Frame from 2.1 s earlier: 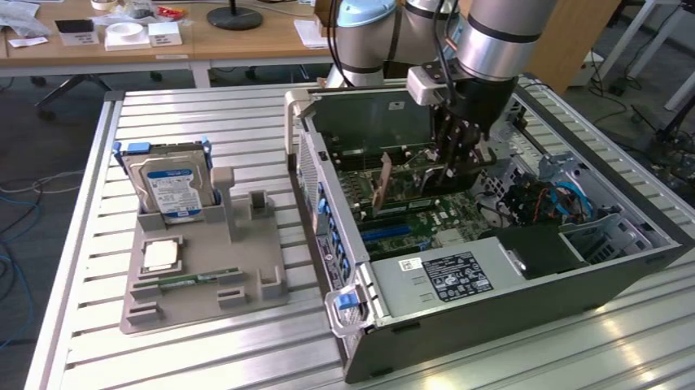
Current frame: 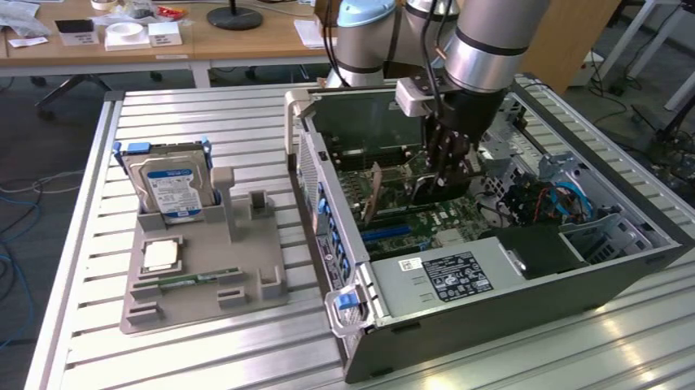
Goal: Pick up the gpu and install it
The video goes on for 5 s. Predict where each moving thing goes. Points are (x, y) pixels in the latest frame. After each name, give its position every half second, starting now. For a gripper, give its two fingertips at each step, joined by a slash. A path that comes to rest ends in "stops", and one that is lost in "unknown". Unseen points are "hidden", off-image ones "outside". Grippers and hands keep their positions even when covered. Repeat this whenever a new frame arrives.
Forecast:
graphics card: (424, 188) (421, 191) (419, 193) (416, 195) (413, 197) (411, 199) (411, 199) (410, 200) (408, 201) stops
gripper: (430, 181)/(435, 189) (428, 184)/(432, 192) (425, 186)/(430, 194) (423, 187)/(428, 195) (421, 189)/(425, 197) (418, 191)/(423, 199) (418, 191)/(423, 200) (418, 193)/(423, 201) (418, 194)/(422, 202) stops

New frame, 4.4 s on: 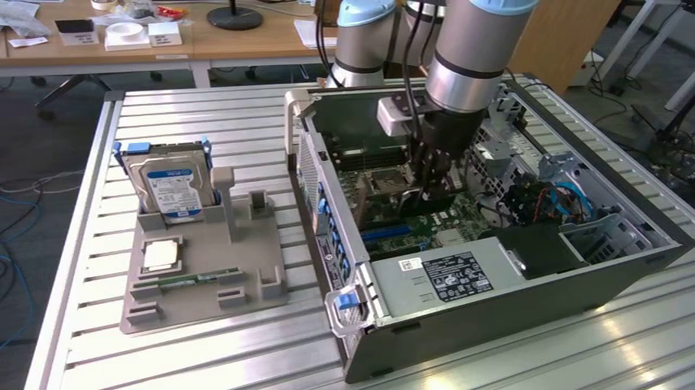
graphics card: (406, 203) (404, 203) (401, 205) (399, 206) (397, 208) (396, 209) (394, 209) (393, 210) stops
gripper: (416, 194)/(420, 203) (413, 195)/(418, 203) (411, 196)/(415, 204) (408, 199)/(412, 207) (406, 200)/(410, 209) (405, 201)/(409, 209) (403, 201)/(407, 210) (401, 202)/(405, 210) stops

